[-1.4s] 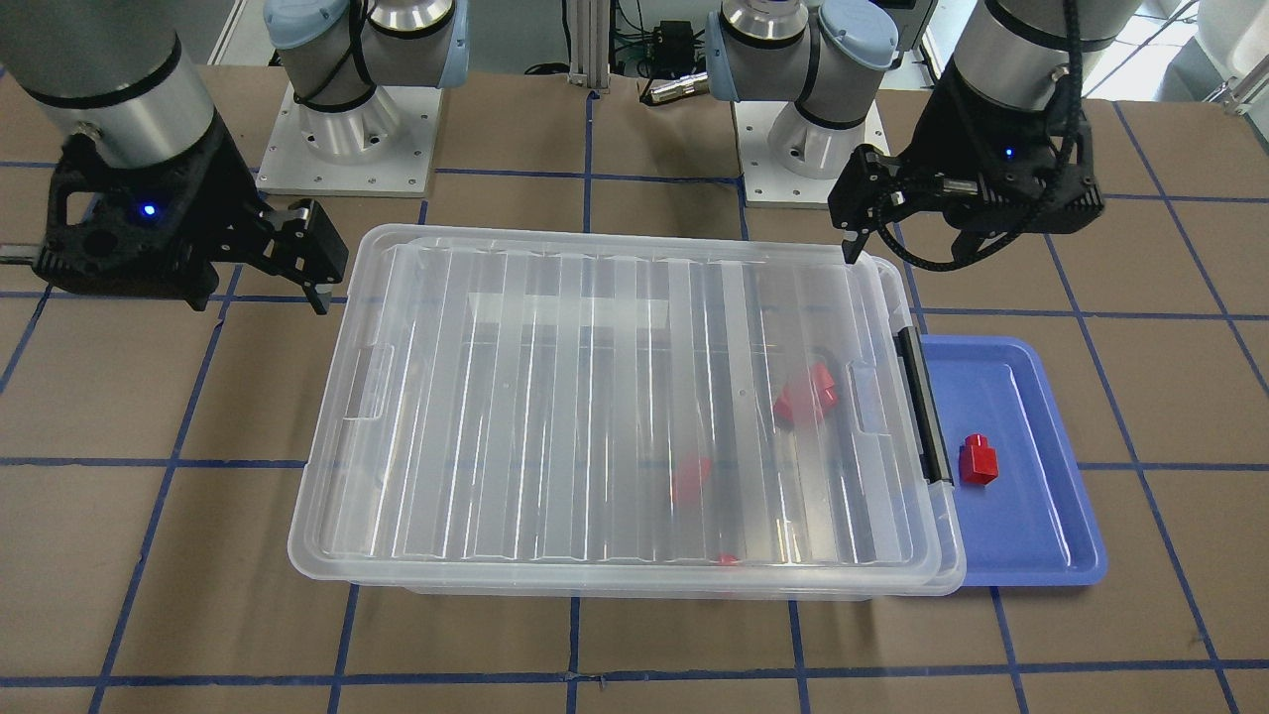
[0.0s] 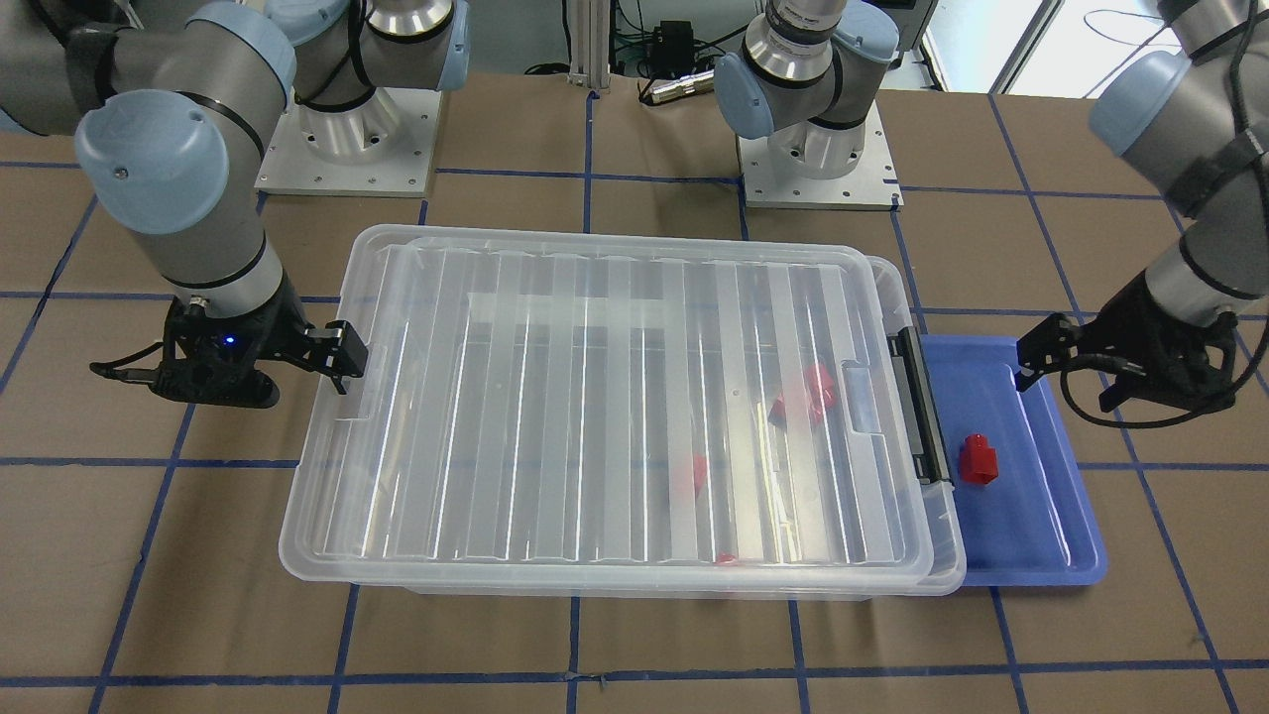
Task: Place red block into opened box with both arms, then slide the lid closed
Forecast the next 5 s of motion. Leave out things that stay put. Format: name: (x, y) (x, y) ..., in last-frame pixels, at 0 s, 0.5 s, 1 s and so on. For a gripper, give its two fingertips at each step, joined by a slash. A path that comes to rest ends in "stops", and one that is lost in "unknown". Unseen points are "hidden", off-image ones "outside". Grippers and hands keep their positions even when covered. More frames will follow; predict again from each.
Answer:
clear plastic lid: (607, 401) (553, 400) (499, 399) (460, 399) (436, 399) (426, 397) stops
red block: (978, 460) (978, 460) (978, 460) (988, 460) (1008, 460) (1046, 442) (1015, 426) (895, 417) (848, 421) (829, 432) (814, 444)
robot's left gripper: (1098, 403)/(1020, 385) (1049, 441)/(978, 422) (1022, 458)/(957, 445) (1009, 466)/(955, 458) (1003, 466)/(979, 462) (1070, 441)/(1042, 435) (1054, 427)/(1020, 422) (902, 415)/(868, 412) (858, 430)/(827, 428) (830, 441)/(802, 441) (819, 455)/(792, 456)
robot's right gripper: (342, 384)/(254, 378) (282, 389)/(191, 379) (227, 391)/(134, 382) (183, 390)/(87, 385) (164, 393)/(67, 389) (153, 393)/(56, 388) (142, 388)/(41, 383) (154, 333)/(43, 331) (287, 282)/(183, 277) (314, 281)/(213, 276) (325, 281)/(226, 277)

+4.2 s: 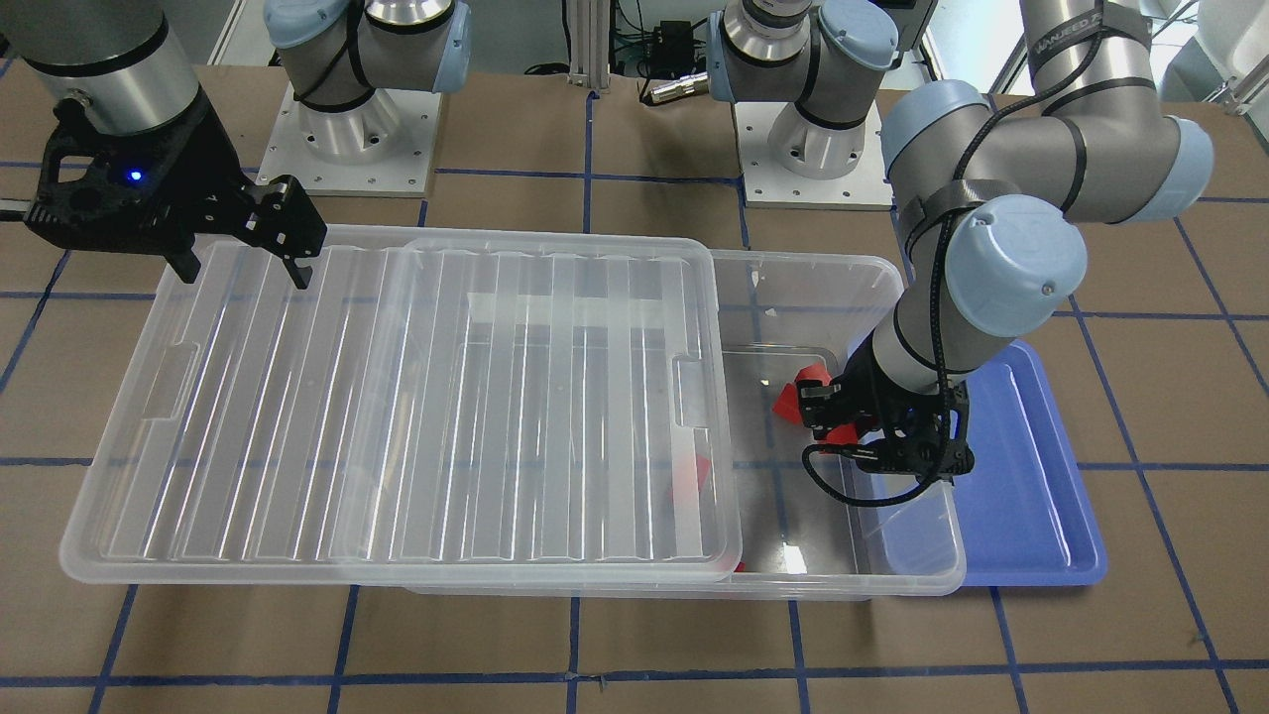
clear plastic lid: (422, 397) (422, 397) (422, 397) (422, 397) (422, 397) (422, 397) (422, 397) (422, 397) (432, 397) (477, 401) (522, 404)
red block: (839, 424) (824, 436) (809, 448) (799, 455) stops
robot's left gripper: (847, 433)/(817, 432) (827, 444)/(799, 444) (815, 456)/(789, 457) (828, 465)/(779, 465) (874, 436)/(793, 436) (906, 380)/(817, 380) (946, 323)/(848, 323) (949, 314)/(849, 313) (945, 321)/(846, 320) (941, 311)/(842, 310) (940, 301)/(839, 299)
robot's right gripper: (302, 281)/(199, 276) (321, 282)/(222, 277) (324, 279)/(225, 275) (322, 279)/(223, 274) (311, 281)/(211, 277) (202, 293)/(103, 283) (66, 297)/outside (110, 351)/(25, 349) (131, 359)/(49, 356) (163, 368)/(80, 368) (215, 380)/(129, 381)

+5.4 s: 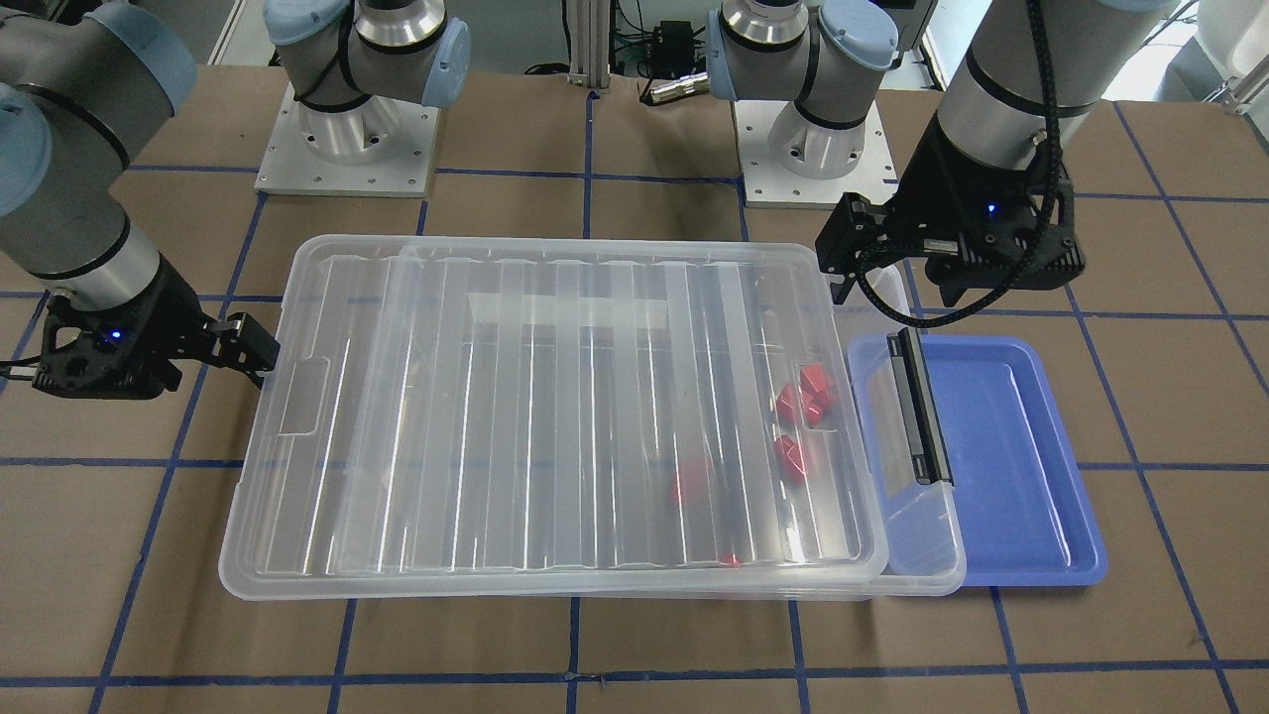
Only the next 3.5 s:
clear plastic lid: (559, 407) (579, 407) (598, 405) (609, 403) stops
robot's right gripper: (265, 383)/(181, 382) (294, 382)/(211, 379) (307, 380)/(222, 379) (303, 375)/(214, 374) (284, 302)/(177, 299) (350, 259)/(244, 254) stops

